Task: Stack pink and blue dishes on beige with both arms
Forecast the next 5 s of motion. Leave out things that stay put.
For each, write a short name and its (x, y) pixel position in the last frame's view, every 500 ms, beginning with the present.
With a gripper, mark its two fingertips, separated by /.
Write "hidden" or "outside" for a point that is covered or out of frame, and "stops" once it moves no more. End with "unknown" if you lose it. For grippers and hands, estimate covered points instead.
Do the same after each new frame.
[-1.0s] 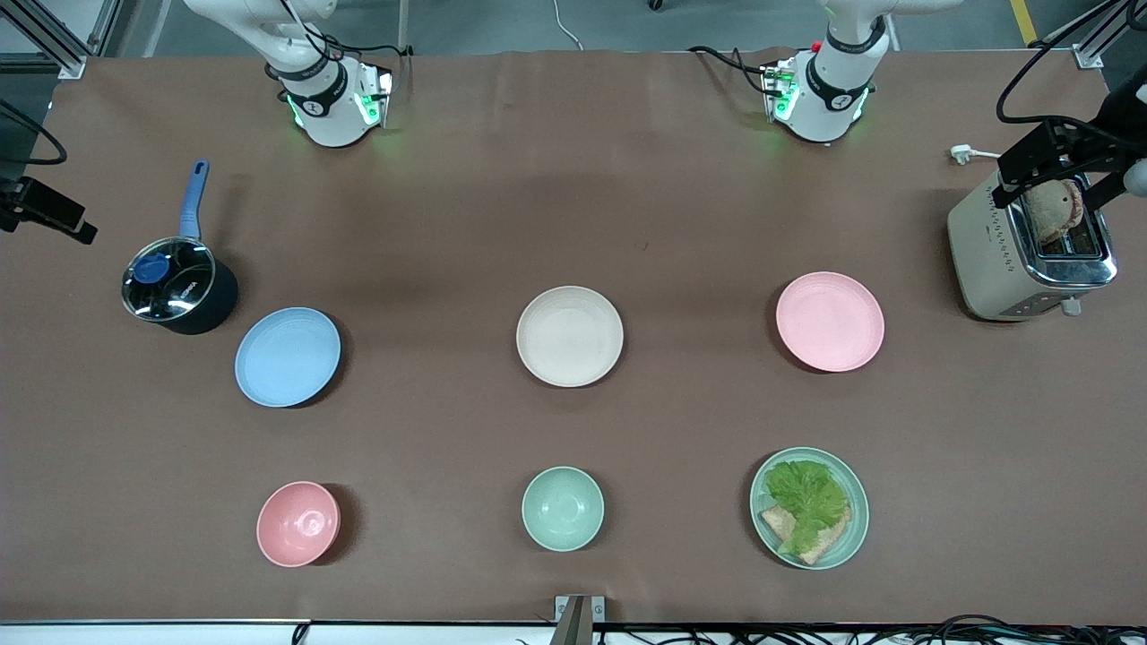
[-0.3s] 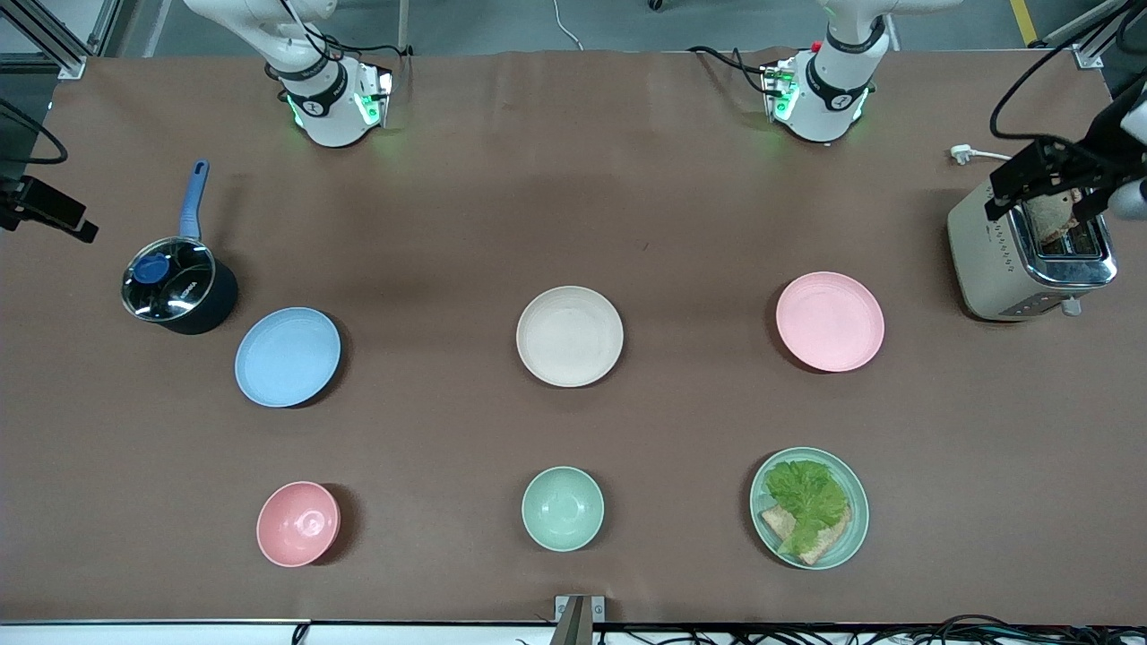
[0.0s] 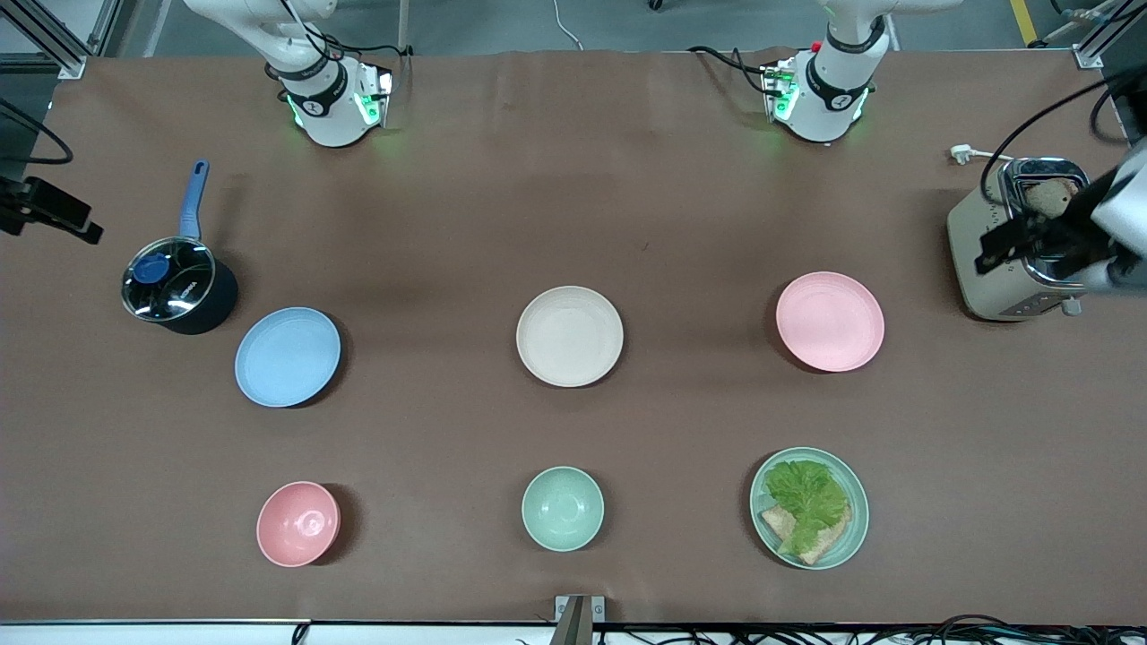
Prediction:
pink plate: (830, 321) (830, 321) (830, 321) (828, 323) (781, 327) (668, 322) (592, 332) (570, 334) stops
blue plate: (287, 357) (287, 357) (287, 357) (287, 357) (286, 358) (251, 360) (276, 368) (378, 362) (480, 339) (553, 325) (574, 327)
robot's left gripper: (977, 271)/(1048, 275) (899, 317)/(952, 325) (858, 329)/(897, 335) (861, 328)/(873, 330) (861, 335)/(864, 335) (714, 321)/(717, 322) (632, 328)/(634, 328) (597, 331)/(620, 329) (666, 336)/(717, 334) (816, 347)/(880, 344) (966, 285)/(1044, 287)
robot's right gripper: (27, 231)/(98, 238) (132, 342)/(186, 339) (190, 376)/(230, 364) (226, 375)/(256, 365) (248, 365)/(251, 364) (195, 363)/(198, 362) (208, 366)/(211, 366) (325, 358)/(328, 358) (429, 335)/(432, 335) (517, 314)/(519, 314) (525, 320)/(527, 320)

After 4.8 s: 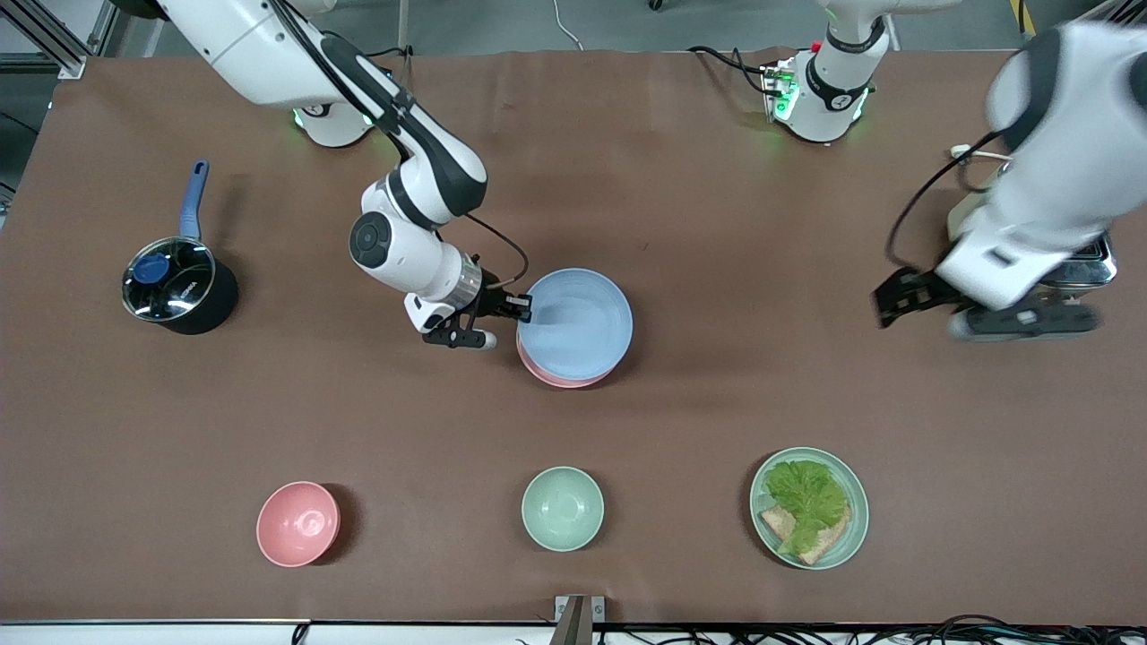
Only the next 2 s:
robot's left gripper: (886, 320)/(956, 319) (1015, 249)/(1097, 251) (1033, 221)/(1119, 222) (1040, 210)/(1122, 208) (1038, 211)/(1119, 208)
robot's right gripper: (526, 318)/(528, 318) (523, 320)/(527, 320) (492, 323)/(523, 324) (245, 308)/(302, 321) (25, 249)/(97, 262)

